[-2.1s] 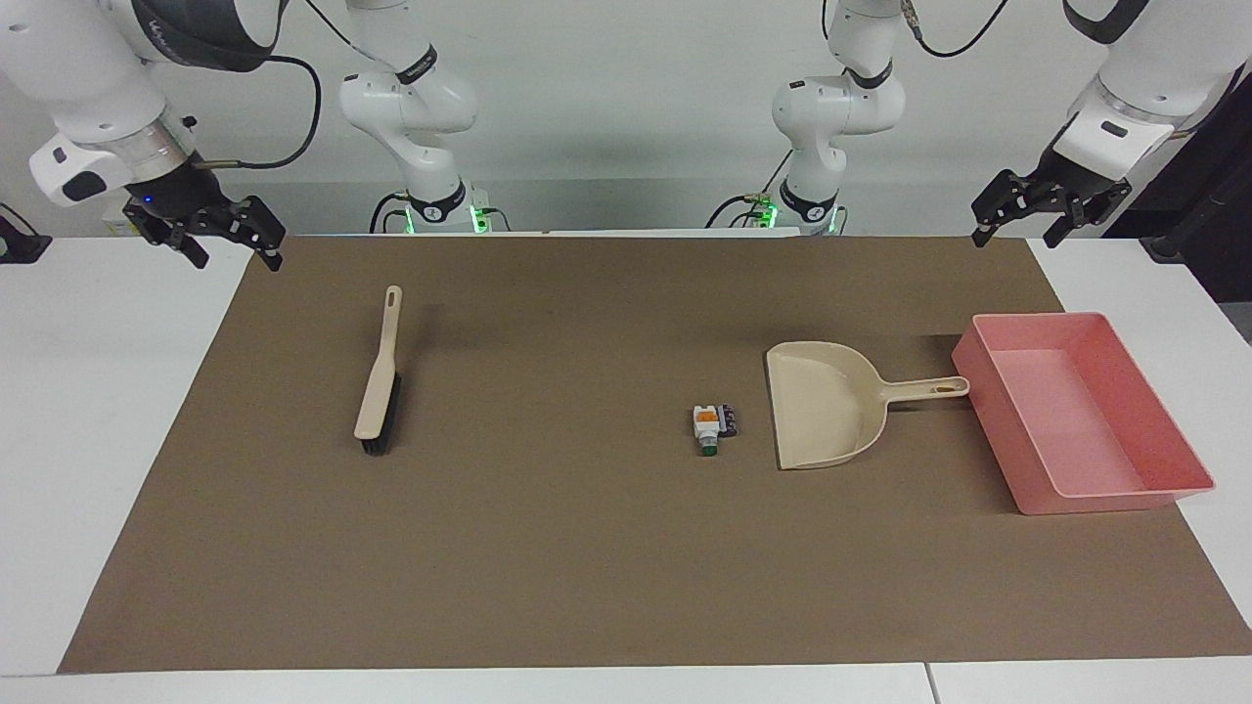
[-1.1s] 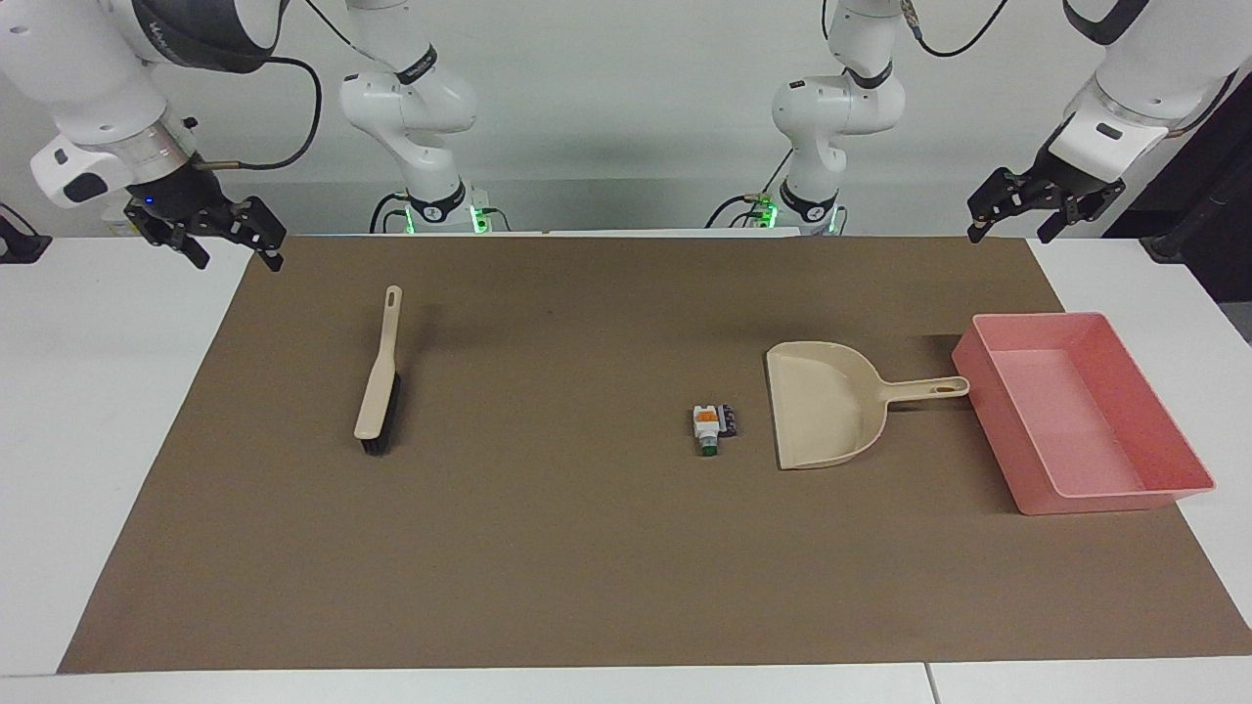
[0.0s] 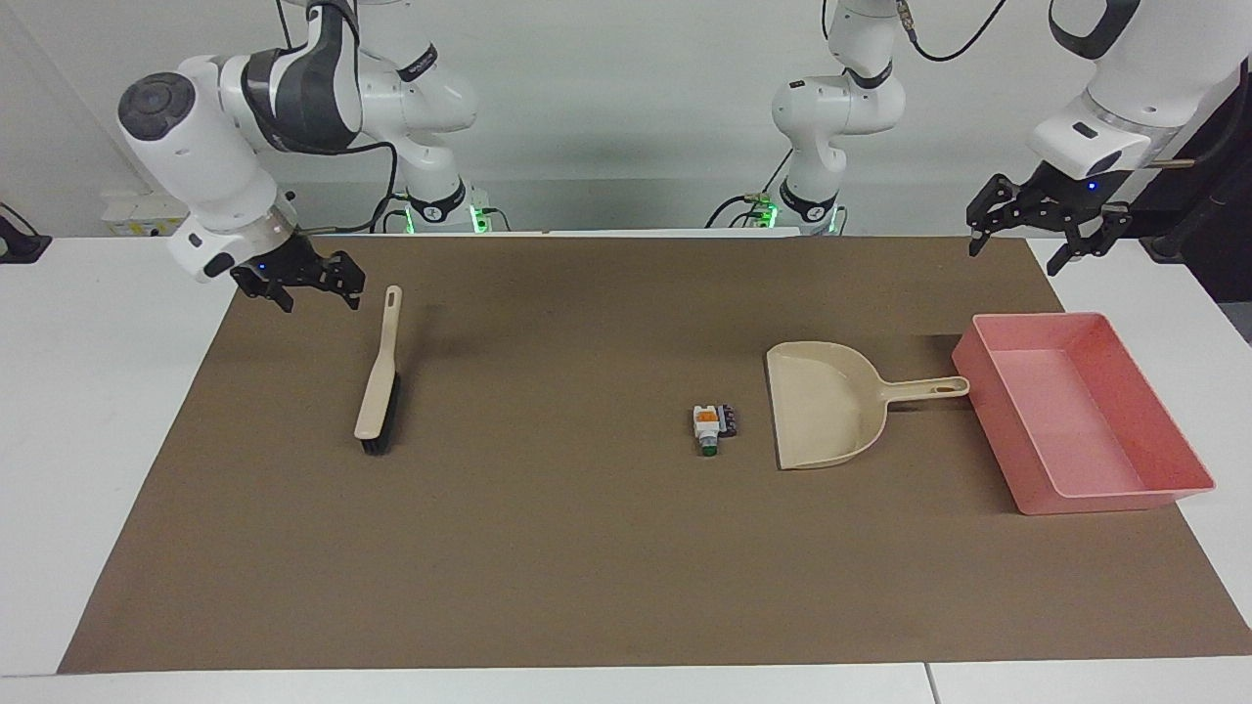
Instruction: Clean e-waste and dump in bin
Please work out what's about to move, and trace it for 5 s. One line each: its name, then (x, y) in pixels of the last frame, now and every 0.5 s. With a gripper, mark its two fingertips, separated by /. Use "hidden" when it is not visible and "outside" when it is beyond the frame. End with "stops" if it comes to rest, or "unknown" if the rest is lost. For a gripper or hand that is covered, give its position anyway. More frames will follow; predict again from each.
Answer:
beige hand brush: (379, 379) (379, 379) (379, 379) (379, 379) (379, 379) (379, 379) (382, 380) (395, 384) (418, 389) (461, 387) (504, 387)
robot's left gripper: (981, 249)/(1054, 268) (974, 272)/(1025, 316) (950, 313)/(984, 359) (919, 352)/(946, 397) (904, 373)/(930, 416) (900, 376)/(923, 415) (897, 379)/(917, 413) (899, 390)/(908, 406) (917, 386)/(923, 403) stops
robot's right gripper: (293, 309)/(355, 307) (331, 325)/(386, 323) (347, 332)/(400, 331) (360, 327)/(408, 325) (369, 327)/(410, 325) (373, 326)/(409, 325) (385, 326)/(399, 326) (389, 323)/(404, 322) (410, 324)/(425, 322) (448, 319)/(464, 317) (489, 323)/(505, 321)

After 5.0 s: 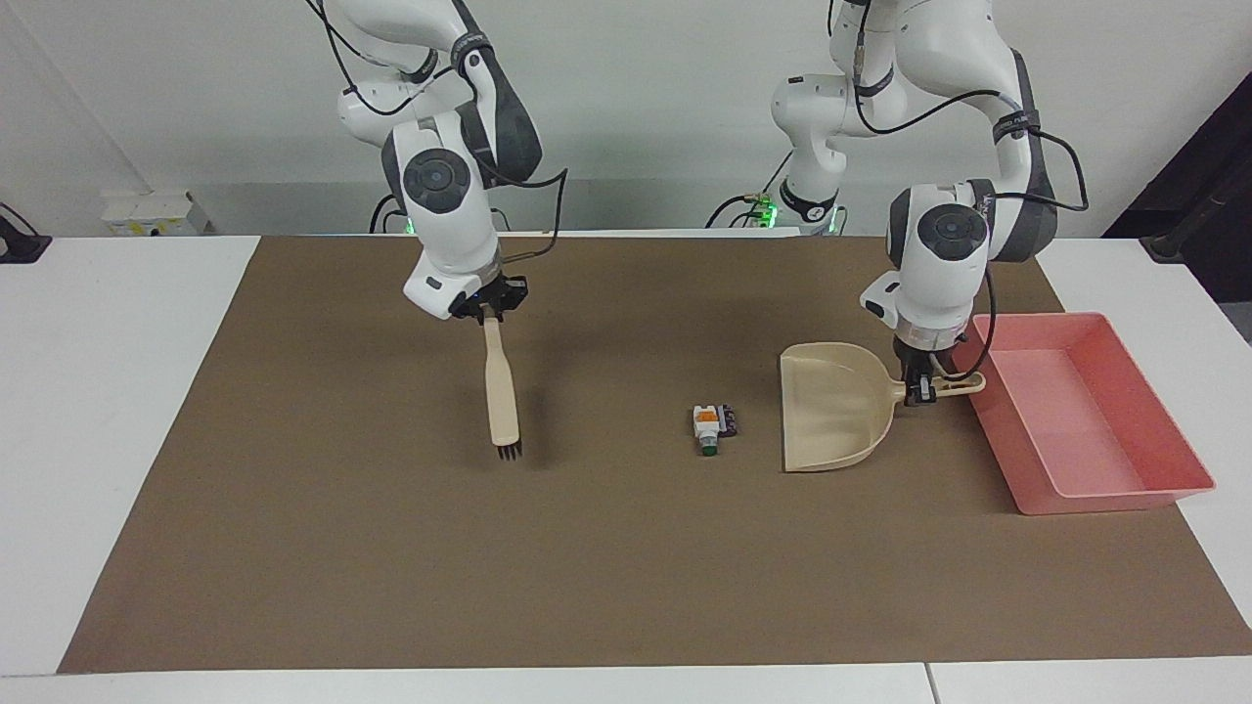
beige hand brush: (499, 387) (558, 390) (603, 393) (628, 395) (647, 394) (658, 398) (676, 397) (694, 397) (721, 401) (741, 399) (754, 393)
beige dustpan: (847, 403) (841, 399) (835, 396) (832, 395) (826, 398) stops
white, orange and green switch: (706, 428) (706, 428) (706, 428) (706, 428) (706, 428) (706, 428) (709, 429) (719, 430) (742, 433) (767, 437) (778, 437)
small black capacitor: (728, 420) (728, 420) (728, 420) (728, 420) (728, 420) (728, 420) (730, 420) (738, 420) (762, 418) (783, 415) (792, 413)
robot's left gripper: (912, 385)/(915, 402) (901, 380)/(905, 397) (897, 376)/(901, 393) (896, 376)/(901, 393) (888, 378)/(892, 395) stops
robot's right gripper: (485, 322)/(500, 320) (539, 332)/(553, 330) (593, 333)/(607, 332) (610, 331)/(624, 329) (631, 334)/(645, 333) (642, 341)/(656, 340) (661, 340)/(675, 338) (680, 341)/(694, 339) (712, 348)/(726, 347) (735, 345)/(749, 345) (750, 338)/(765, 338)

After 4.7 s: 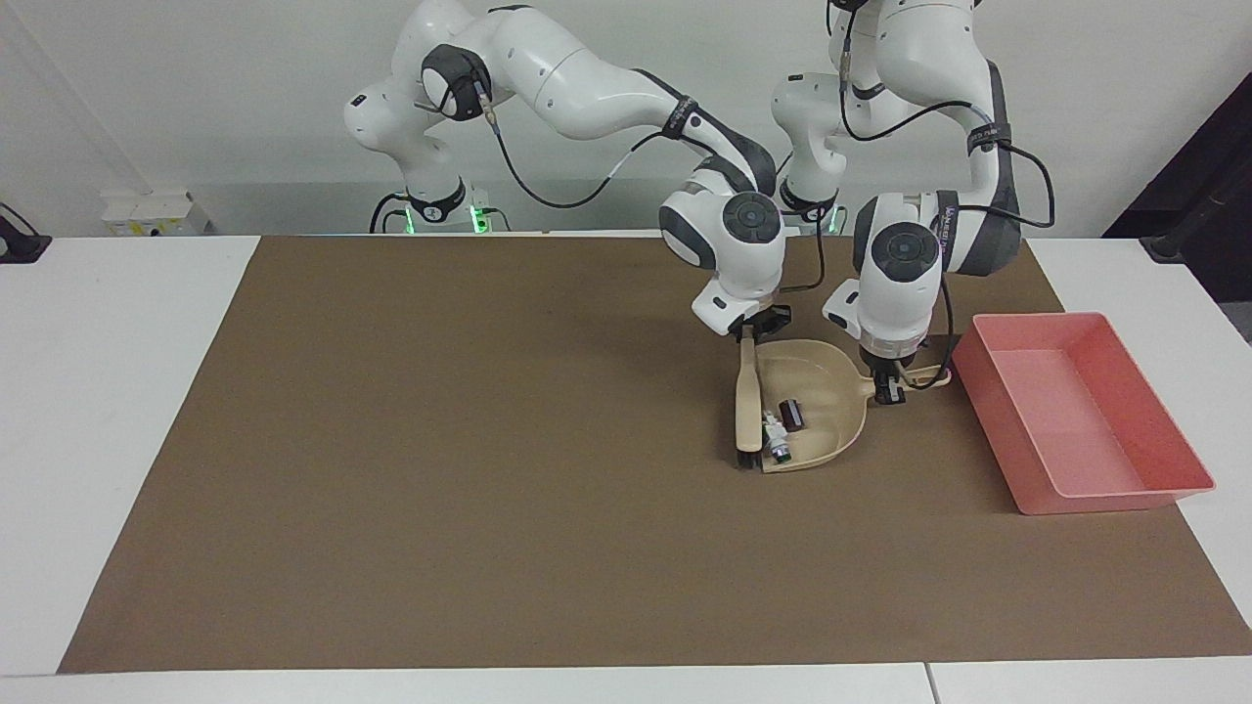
beige hand brush: (747, 397) (758, 390) (768, 383) (734, 370) (608, 372) (428, 364) (370, 369) (359, 370) (364, 370) (369, 366) (374, 362)
beige dustpan: (820, 401) (817, 401) (814, 401) (816, 399) (823, 397) (859, 377) (940, 356) (1030, 339) (1112, 341) (1155, 347) (1171, 341)
white, orange and green switch: (777, 438) (780, 437) (782, 436) (783, 436) (788, 435) (823, 416) (913, 395) (1011, 381) (1094, 387) hidden hidden
small black capacitor: (792, 415) (791, 412) (790, 409) (790, 407) (794, 406) (828, 387) (914, 365) (1007, 351) (1085, 356) (1079, 380) (1028, 397)
robot's left gripper: (881, 381)/(886, 398) (882, 383)/(886, 400) (875, 386)/(879, 403) (878, 386)/(881, 404) (887, 380)/(891, 398) (924, 359)/(929, 377) (1020, 336)/(1029, 354) (1111, 308)/(1123, 325) (1204, 296)/(1218, 312) (1243, 305)/outside outside
robot's right gripper: (742, 341)/(756, 341) (758, 333)/(773, 333) (767, 327)/(781, 328) (731, 308)/(746, 308) (591, 305)/(607, 304) (422, 292)/(438, 290) (350, 303)/(365, 302) (359, 308)/(374, 307) (364, 311)/(378, 310) (359, 312)/(385, 310) (326, 312)/(381, 309)

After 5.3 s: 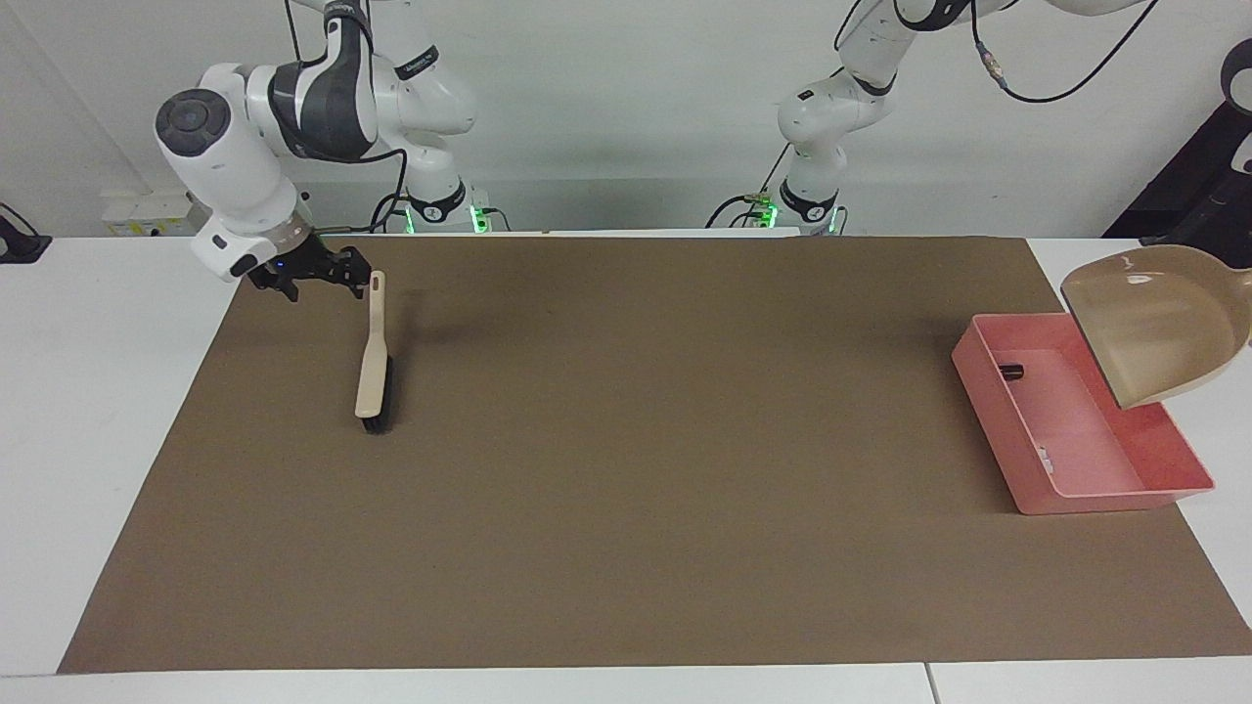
beige dustpan: (1168, 319) (1009, 351) (884, 385) (870, 392) (853, 399) stops
robot's left gripper: outside (1103, 317)/(1110, 336) (950, 366)/(953, 383) (932, 379)/(935, 395) (915, 383)/(920, 399) (906, 373)/(924, 404) (910, 303)/(961, 334) (927, 306)/(987, 310) (977, 259)/(1043, 261) stops
robot's right gripper: (299, 299)/(359, 297) (248, 246)/(317, 246) (223, 236)/(294, 238) (217, 258)/(286, 260) (211, 258)/(281, 261) stops

